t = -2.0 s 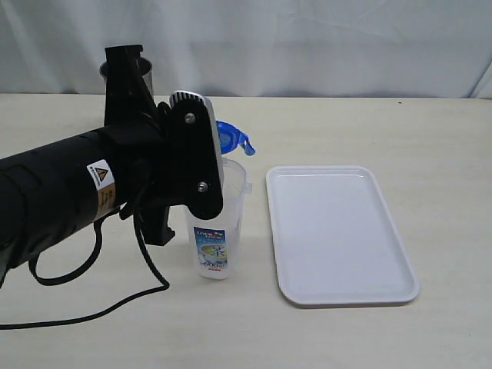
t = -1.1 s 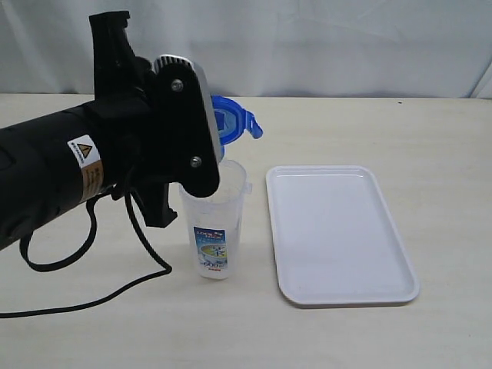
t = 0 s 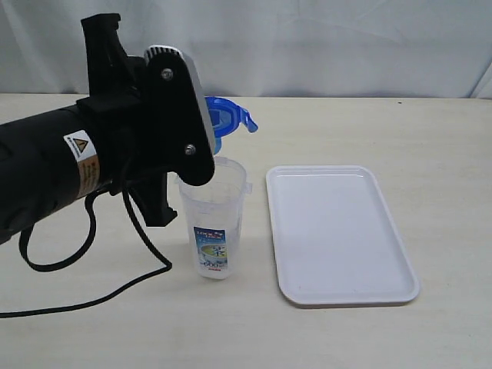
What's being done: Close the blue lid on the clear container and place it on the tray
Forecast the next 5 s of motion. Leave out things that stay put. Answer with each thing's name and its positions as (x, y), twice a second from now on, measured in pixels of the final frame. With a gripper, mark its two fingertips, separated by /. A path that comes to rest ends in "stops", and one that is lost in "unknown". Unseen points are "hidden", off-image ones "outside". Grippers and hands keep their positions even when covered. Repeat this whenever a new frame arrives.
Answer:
blue lid: (211, 118) (211, 127) (213, 138) (215, 148) (218, 159) (220, 171) (220, 175) stops
robot's left gripper: (189, 106)/(189, 107) (185, 121)/(186, 122) (189, 143)/(189, 145) (203, 155)/(203, 157) (207, 182)/(207, 183) (210, 194)/(210, 196) (214, 210)/(214, 212) (219, 215)/(219, 217) (217, 214)/(217, 215) (214, 204)/(216, 224) (212, 198)/(217, 244)

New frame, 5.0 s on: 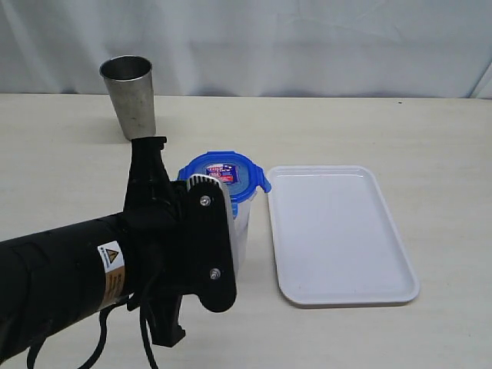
robot's left gripper: (212, 198)/(217, 244) (161, 165)/(189, 225) (115, 148)/(115, 148) outside outside outside (121, 157)/(121, 157) (147, 191)/(147, 191) (159, 208)/(159, 208) (174, 216)/(174, 216) (173, 215)/(173, 215)
robot's right gripper: outside outside outside outside outside outside outside outside (373, 104)/(376, 103) (296, 142)/(297, 140) (270, 148)/(271, 147)

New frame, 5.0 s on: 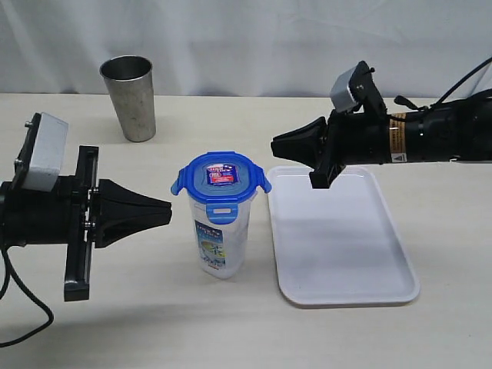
robot's left gripper: (173, 215)/(173, 215) (176, 209)/(176, 209) (176, 207)/(176, 207) (174, 204)/(174, 204) (174, 204)/(174, 204) (174, 204)/(174, 204) (174, 197)/(174, 197) (174, 193)/(174, 193) (177, 207)/(177, 207) (184, 205)/(184, 205) (183, 197)/(183, 197)
robot's right gripper: (270, 149)/(271, 147) (267, 154)/(268, 152) (265, 162)/(266, 160) (267, 165)/(268, 163) (265, 173)/(265, 170) (263, 185)/(263, 183) (264, 182)/(265, 180) (266, 168)/(267, 166) (260, 167)/(261, 165) (263, 170)/(264, 168) (261, 174)/(262, 171)

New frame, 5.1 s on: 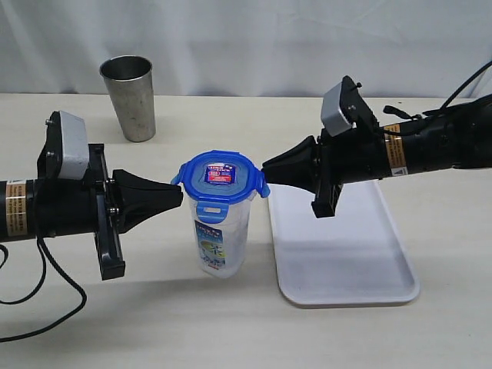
robot's left gripper: (183, 197)/(183, 197) (182, 196)/(182, 196) (182, 196)/(182, 196) (182, 193)/(182, 193) (182, 192)/(182, 192) (183, 191)/(183, 191) (183, 191)/(183, 191) (183, 191)/(183, 191) (182, 194)/(182, 194) (172, 185)/(172, 185) (157, 224)/(157, 224)
robot's right gripper: (261, 174)/(261, 172) (260, 183)/(261, 180) (261, 188)/(262, 186) (262, 188)/(262, 185) (261, 189)/(262, 187) (260, 171)/(260, 168) (254, 179)/(255, 176) (259, 148)/(261, 145) (211, 160)/(212, 157) (212, 172)/(214, 169) (213, 174)/(214, 171)

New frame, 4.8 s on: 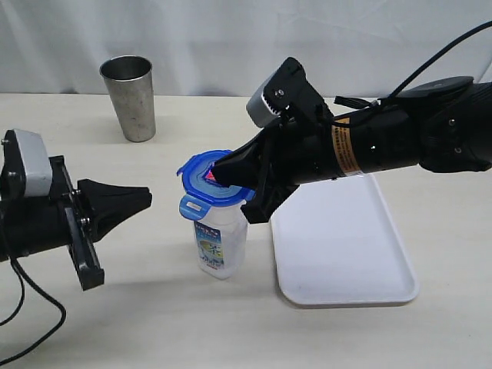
blue lid: (218, 178) (218, 178) (218, 178) (218, 177) (219, 179) (227, 191) (226, 191) (226, 191) (226, 191) (224, 186) hidden
clear plastic container: (219, 222) (219, 222) (219, 222) (219, 222) (220, 223) (225, 234) stops
robot's left gripper: (151, 199)/(151, 199) (166, 226)/(177, 256) (203, 194)/(224, 254) (223, 198)/(240, 256) (224, 204)/(238, 250) (238, 219)/(242, 268) stops
robot's right gripper: (212, 172)/(214, 169) (213, 174)/(214, 171) (213, 173)/(215, 171) (213, 173)/(215, 171) (220, 160)/(227, 153) (382, 52)/(413, 43) (214, 121)/(236, 109) (181, 200)/(212, 170) (186, 223)/(213, 189) (186, 226)/(203, 191) (184, 229)/(195, 192)

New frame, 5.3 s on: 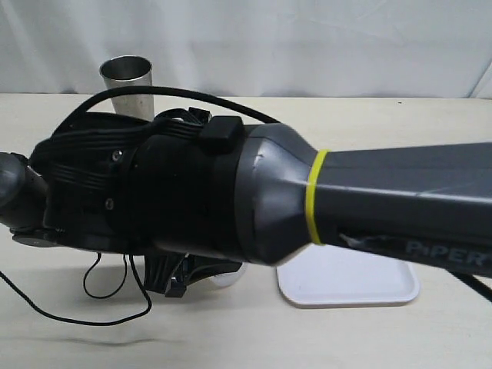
blue lid: hidden (226, 190) (223, 189) (222, 189) (221, 189) (215, 185) (216, 191) (217, 197) (219, 202) (223, 205) (226, 207)
robot's left gripper: (236, 219)/(241, 265) (237, 220)/(241, 268) (237, 221)/(241, 269) (237, 221)/(241, 269) (236, 220)/(241, 268) (233, 216)/(238, 263) (239, 218)/(242, 268) (238, 221)/(240, 271) (240, 224)/(240, 274) (239, 228)/(238, 280) (241, 218)/(240, 270)
robot's right gripper: (191, 227)/(200, 190) (182, 241)/(203, 196) (218, 174)/(233, 135) (266, 228)/(253, 194) (254, 224)/(242, 192) (225, 229)/(226, 186) (231, 142)/(261, 126) (220, 187)/(241, 174) (216, 203)/(236, 194) (216, 210)/(234, 206) (249, 192)/(255, 154)

